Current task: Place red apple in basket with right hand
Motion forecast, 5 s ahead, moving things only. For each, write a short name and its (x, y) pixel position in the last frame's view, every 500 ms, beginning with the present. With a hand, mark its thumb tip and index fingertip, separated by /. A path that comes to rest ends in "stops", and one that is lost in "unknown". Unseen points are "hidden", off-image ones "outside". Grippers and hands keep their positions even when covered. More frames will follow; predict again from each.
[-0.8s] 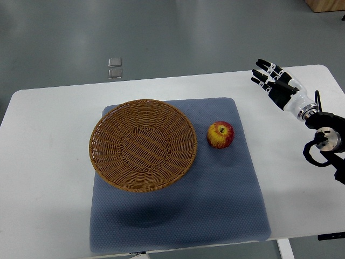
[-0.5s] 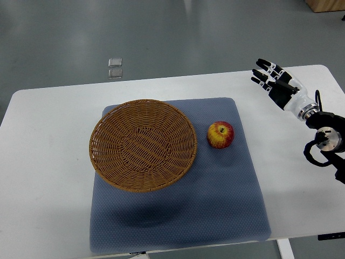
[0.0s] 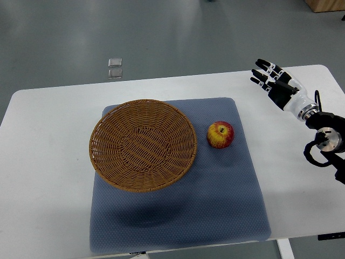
red apple: (220, 135) (220, 135) (220, 135) (220, 135) (220, 135) (220, 135) (220, 135) (221, 134) (223, 137) (221, 136) (212, 113)
five-fingered robot hand: (251, 79)/(253, 71) (244, 85)/(245, 79) (236, 91)/(238, 86) (218, 122)/(211, 102) (222, 140)/(211, 119) (225, 146)/(212, 125) (220, 146)/(208, 126) (222, 145)/(210, 124) (226, 147)/(213, 126) (223, 146)/(211, 125) (214, 124)/(203, 101)

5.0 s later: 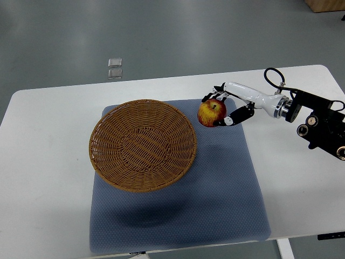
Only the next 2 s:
red apple: (212, 113) (164, 130) (146, 136) (149, 135) (153, 134)
five-fingered robot hand: (214, 124)/(203, 101) (167, 141)/(151, 120) (164, 133)/(152, 115) (190, 107)/(189, 95) (216, 80)/(226, 74)

